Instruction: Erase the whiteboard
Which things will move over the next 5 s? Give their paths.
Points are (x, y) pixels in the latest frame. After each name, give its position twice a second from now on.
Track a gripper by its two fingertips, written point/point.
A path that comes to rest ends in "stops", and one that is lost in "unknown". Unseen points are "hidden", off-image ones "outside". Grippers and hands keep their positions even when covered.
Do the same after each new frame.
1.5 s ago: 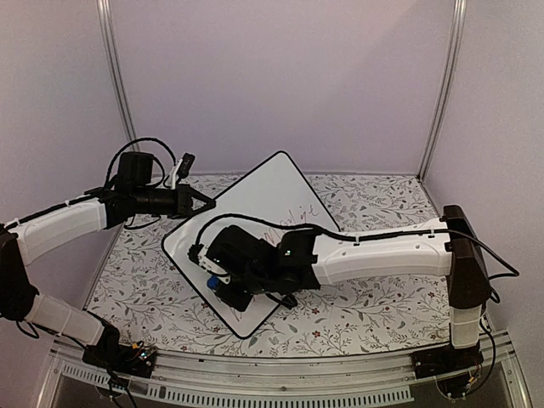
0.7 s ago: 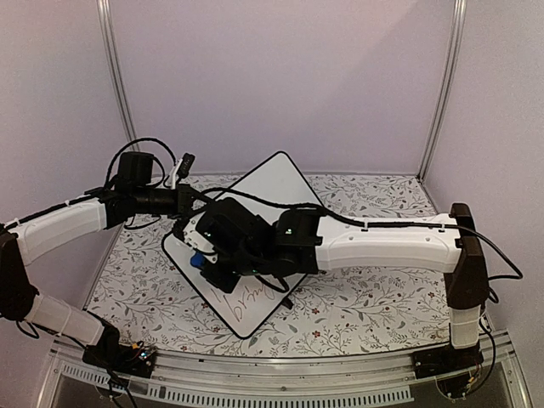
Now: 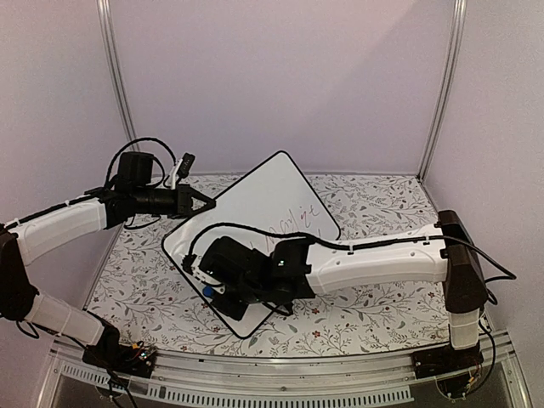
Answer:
blue eraser: (214, 298) (221, 300) (228, 302) (234, 304) (218, 271) (215, 265) (219, 276) (223, 283) (227, 288) (231, 293) (235, 296)
robot's right gripper: (217, 296)/(221, 290) (226, 305)/(230, 299) (233, 309)/(236, 303) (238, 301)/(241, 295) (213, 242)/(218, 236) (218, 266)/(222, 261) (221, 276)/(224, 270) (225, 285)/(228, 280) (229, 289)/(233, 283) (234, 293)/(238, 287) (237, 295)/(241, 290)

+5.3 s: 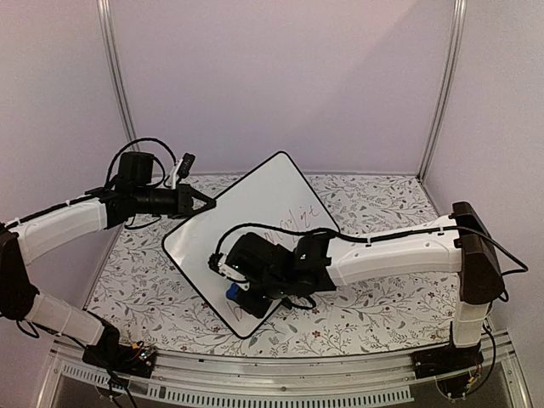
blue eraser: (238, 298) (225, 279) (220, 281) (232, 295) (234, 290) (227, 260) (228, 266) (233, 273) (238, 280) (243, 284) (247, 285)
robot's right gripper: (241, 297)/(244, 292) (220, 267)/(224, 262) (223, 281)/(227, 275) (234, 294)/(238, 289) (243, 299)/(246, 294) (228, 259)/(232, 254) (229, 268)/(233, 263) (235, 276)/(238, 271) (239, 280)/(243, 275) (245, 286)/(249, 281) (251, 288)/(255, 283)

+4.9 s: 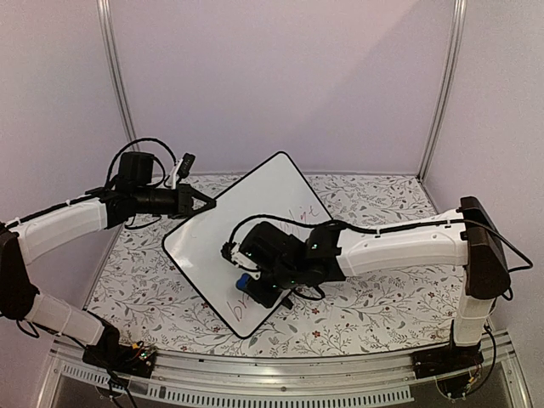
blue eraser: (248, 288) (240, 261) (235, 251) (234, 253) (236, 256) (237, 258) stops
robot's right gripper: (250, 288)/(254, 283) (243, 262)/(247, 256) (237, 245)/(241, 240) (235, 252)/(239, 248) (238, 257)/(241, 253) (239, 258)/(243, 253) stops

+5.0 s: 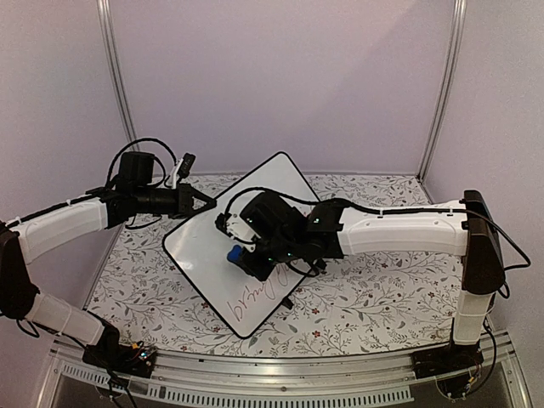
blue eraser: (240, 260) (242, 263) (247, 269) (253, 274) (256, 272) (253, 254) (247, 241) (250, 251) (256, 262) (261, 267) (258, 241)
robot's right gripper: (242, 260)/(245, 255) (244, 264)/(248, 259) (249, 270)/(253, 265) (255, 275)/(258, 271) (262, 279)/(265, 274) (251, 245)/(255, 240) (246, 244)/(250, 240) (250, 254)/(254, 250) (256, 265)/(260, 261) (263, 271)/(267, 267) (256, 235)/(260, 231)

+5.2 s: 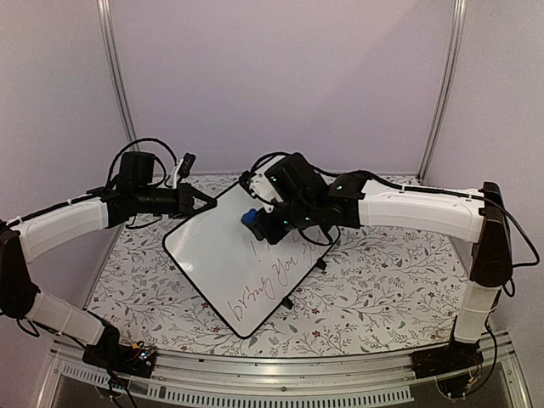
blue eraser: (254, 224) (253, 232) (255, 236) (257, 241) (259, 246) (260, 246) (261, 231) (262, 222) stops
robot's right gripper: (255, 225)/(259, 222) (254, 232)/(258, 229) (254, 233)/(258, 229) (255, 236)/(259, 233) (259, 247)/(263, 244) (259, 246)/(264, 243) (261, 231)/(265, 227) (262, 221)/(267, 217) stops

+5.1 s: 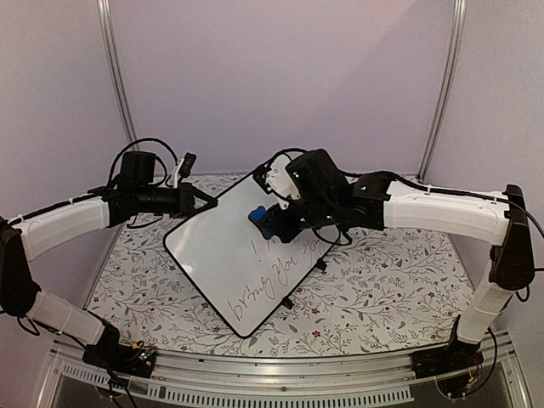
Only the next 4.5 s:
blue eraser: (262, 223) (263, 223) (261, 226) (257, 228) (257, 236) (260, 247) (262, 255) (265, 265) (272, 275) (279, 243)
robot's right gripper: (262, 222)/(267, 219) (263, 224)/(267, 220) (262, 229)/(266, 226) (255, 230)/(260, 227) (254, 237)/(258, 235) (258, 250)/(262, 247) (259, 256)/(263, 253) (265, 269)/(269, 266) (270, 276)/(274, 273) (277, 247)/(282, 244)

